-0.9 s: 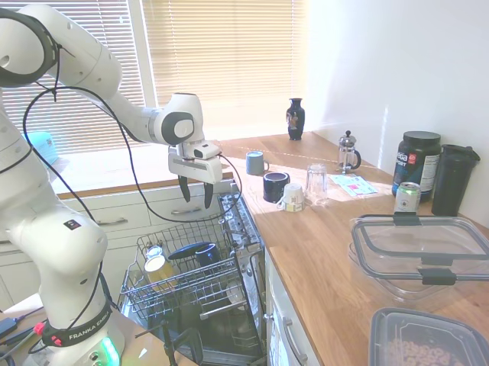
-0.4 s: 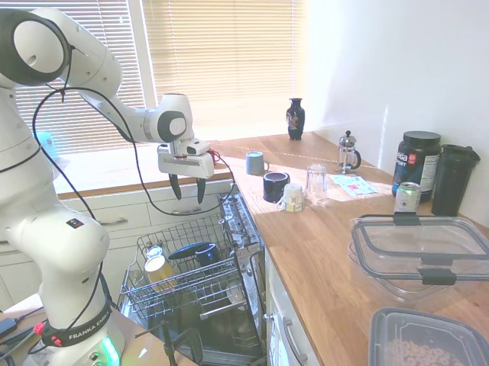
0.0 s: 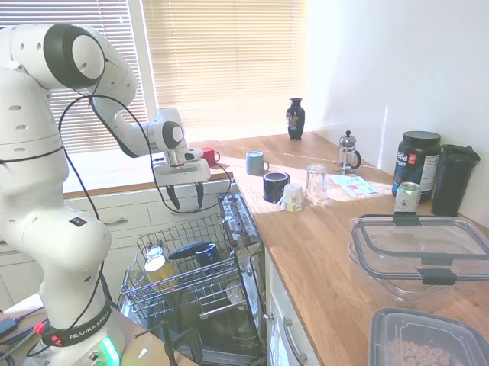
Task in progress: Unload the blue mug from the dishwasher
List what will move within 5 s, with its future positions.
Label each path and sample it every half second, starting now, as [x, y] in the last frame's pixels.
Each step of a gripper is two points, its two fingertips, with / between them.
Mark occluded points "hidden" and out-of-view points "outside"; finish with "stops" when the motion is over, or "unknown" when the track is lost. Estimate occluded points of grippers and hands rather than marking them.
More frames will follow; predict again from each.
gripper: [200, 205]/[180, 206] [200, 219]/[179, 222] [195, 235]/[174, 239] [202, 238]/[181, 245] [209, 244]/[189, 252] [211, 251]/[192, 259] [217, 259]/[198, 268] [219, 260]/[200, 270] [219, 261]/[204, 269] [217, 267]/[210, 270] [213, 269]/[212, 269]

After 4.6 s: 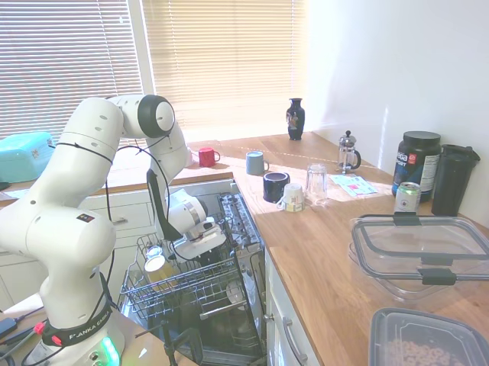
dark blue mug: [209, 255] [206, 247] [203, 239] [199, 223] [201, 198] [215, 172] [232, 170] [246, 172] [250, 176] [255, 178] [260, 177]
gripper: [216, 267]/[211, 270] [213, 269]/[211, 269] [204, 248]/[203, 249] [200, 230]/[198, 231] [200, 200]/[198, 201] [216, 181]/[215, 181] [229, 184]/[227, 184] [243, 180]/[242, 180] [247, 181]/[246, 181] [254, 190]/[252, 190] [259, 189]/[258, 189]

